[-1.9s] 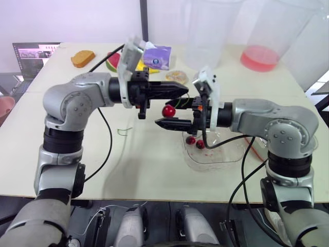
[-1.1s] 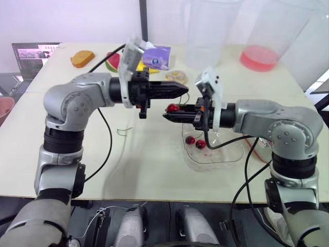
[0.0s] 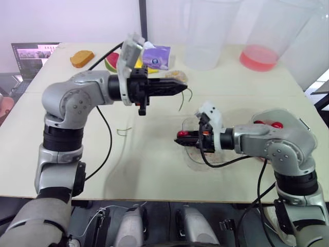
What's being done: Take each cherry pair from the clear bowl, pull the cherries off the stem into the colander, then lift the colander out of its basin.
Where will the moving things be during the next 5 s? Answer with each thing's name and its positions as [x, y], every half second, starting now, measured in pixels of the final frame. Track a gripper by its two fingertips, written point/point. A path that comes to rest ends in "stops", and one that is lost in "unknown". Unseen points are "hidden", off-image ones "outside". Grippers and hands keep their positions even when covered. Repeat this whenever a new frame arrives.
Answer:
red cherry: [182, 135] [227, 135] [272, 135] hidden hidden hidden hidden hidden hidden hidden hidden
green forked cherry stem: [186, 99] [183, 102] [180, 105] [178, 106] [165, 109] [136, 116] [122, 119] [120, 121] [118, 123] hidden hidden
left gripper: [187, 86]/[187, 87] [184, 90]/[184, 92] [182, 94]/[182, 96] [180, 95]/[180, 97] [167, 99]/[167, 100] [137, 107]/[137, 109] [129, 111]/[129, 118] [135, 111]/[136, 127] [142, 112]/[144, 136] [147, 112]/[148, 140] [152, 113]/[152, 142]
right gripper: [177, 135]/[174, 140] [221, 134]/[218, 139] [265, 134]/[262, 137] [271, 125]/[270, 131] [249, 118]/[248, 130] [225, 120]/[218, 142] [216, 123]/[207, 147] [219, 124]/[209, 147] [221, 126]/[210, 148] [218, 129]/[208, 148] [211, 132]/[203, 147]

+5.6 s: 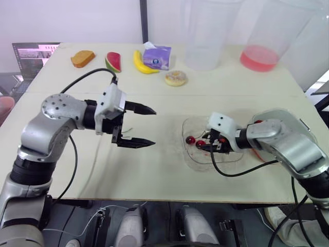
red cherry: [200, 144] [201, 146] [204, 141] [202, 129] [184, 122] [184, 121] [184, 120] [183, 118] [179, 116] [176, 114] [174, 113]
red cherry: [190, 140] [190, 140] [192, 135] [188, 127] [172, 123] [172, 123] [172, 123] [171, 122] [166, 119] [162, 116] [158, 113]
green forked cherry stem: [202, 135] [202, 137] [204, 131] [200, 118] [182, 112] [182, 111] [182, 110] [182, 108] [178, 107] [175, 106] [172, 104]
left gripper: [157, 113]/[156, 143] [156, 113]/[155, 142] [157, 110]/[157, 138] [165, 104]/[169, 126] [180, 97]/[190, 107] [182, 99]/[189, 105] [184, 100]/[187, 104] [186, 101]/[186, 102] [183, 100]/[183, 102] [180, 100]/[180, 102] [179, 99]/[179, 101]
right gripper: [202, 136]/[198, 147] [200, 142]/[197, 150] [202, 137]/[200, 145] [199, 125]/[198, 134] [180, 118]/[180, 124] [180, 117]/[180, 124] [179, 115]/[181, 123] [179, 113]/[180, 123] [177, 110]/[173, 122] [175, 106]/[167, 122] [174, 103]/[162, 122]

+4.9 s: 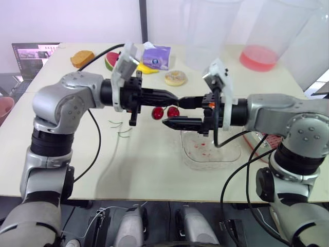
red cherry: [173, 113] [175, 113] [181, 124] [226, 117] [266, 119] [272, 128] hidden hidden hidden hidden hidden
red cherry: [158, 113] [159, 113] [160, 112] [157, 112] [156, 114] [157, 114] [159, 113] [163, 113] [165, 113] [166, 116] [184, 126]
left gripper: [178, 99]/[178, 101] [181, 99]/[181, 101] [182, 97]/[182, 99] [177, 96]/[177, 98] [175, 98]/[175, 99] [176, 98]/[176, 100] [179, 96]/[179, 98] [182, 95]/[182, 97] [185, 96]/[185, 97] [184, 95]/[184, 97] [181, 97]/[181, 98]
right gripper: [174, 102]/[162, 121] [172, 107]/[164, 120] [176, 122]/[172, 129] [221, 114]/[216, 118] [261, 116]/[257, 119] [271, 112]/[265, 114] [223, 113]/[214, 126] [180, 114]/[168, 132] [166, 107]/[154, 121] [162, 115]/[157, 121] [179, 124]/[174, 130]

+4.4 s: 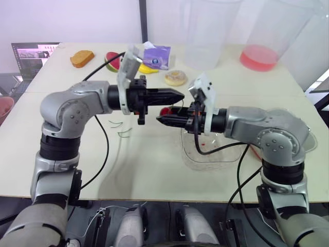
red cherry: [166, 113] [170, 127] [238, 119] [290, 133] [276, 136] hidden hidden hidden hidden hidden hidden
green forked cherry stem: [177, 104] [175, 105] [166, 111] [164, 114] [165, 113] [149, 117] [129, 122] [113, 127] [112, 128] [112, 129] hidden
left gripper: [185, 95]/[185, 97] [183, 95]/[183, 97] [174, 103]/[174, 104] [172, 106]/[172, 108] [174, 106]/[174, 107] [156, 109]/[156, 111] [133, 114]/[133, 116] [117, 118]/[117, 122] [127, 116]/[127, 130] [136, 115]/[137, 139] [143, 116]/[144, 143]
right gripper: [161, 112]/[156, 118] [166, 126]/[161, 132] [232, 118]/[226, 121] [285, 131]/[281, 136] [272, 132]/[270, 140] [251, 129]/[247, 143] [227, 125]/[220, 145] [210, 122]/[201, 146] [218, 124]/[206, 145] [225, 125]/[211, 144] [237, 127]/[222, 143]

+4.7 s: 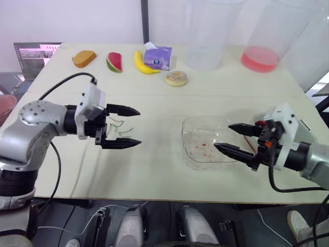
red cherry: hidden hidden [271, 130] [271, 131] [275, 128] [278, 126] [281, 126] [275, 114] [257, 93] [241, 95] [225, 97]
red cherry: [260, 125] [260, 125] [260, 125] [260, 125] [264, 123] [267, 121] [269, 121] [263, 109] [247, 89] [232, 92] [216, 95]
red cherry: hidden hidden [263, 131] [263, 130] [267, 129] [270, 127] [272, 127] [267, 116] [251, 96] [236, 97] [220, 99]
grey-green colander: [280, 136] [280, 136] [280, 136] [280, 136] [284, 133] [288, 131] [290, 130] [284, 118] [264, 96] [249, 97] [233, 98]
left gripper: [140, 114]/[141, 142] [144, 117]/[145, 144] [148, 119]/[149, 147] [149, 119]/[150, 146] [150, 120]/[151, 147] [150, 120]/[152, 147] [150, 119]/[151, 145] [149, 116]/[153, 141] [148, 110]/[156, 132] [148, 110]/[157, 131] [147, 110]/[159, 130]
right gripper: [228, 126]/[213, 144] [243, 128]/[228, 143] [257, 130]/[242, 142] [257, 136]/[251, 140] [259, 135]/[256, 138] [263, 134]/[259, 136] [265, 133]/[261, 135] [259, 123]/[256, 125] [244, 104]/[240, 107] [229, 106]/[224, 110] [214, 108]/[209, 113]

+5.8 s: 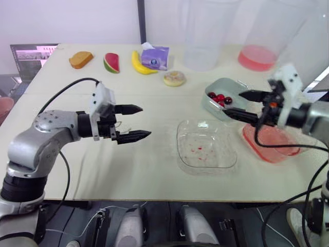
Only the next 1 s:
left gripper: [143, 110]/[152, 132] [108, 118]/[116, 138] [105, 120]/[113, 141]
right gripper: [239, 94]/[222, 110] [280, 139]/[262, 153] [276, 136]/[258, 152]

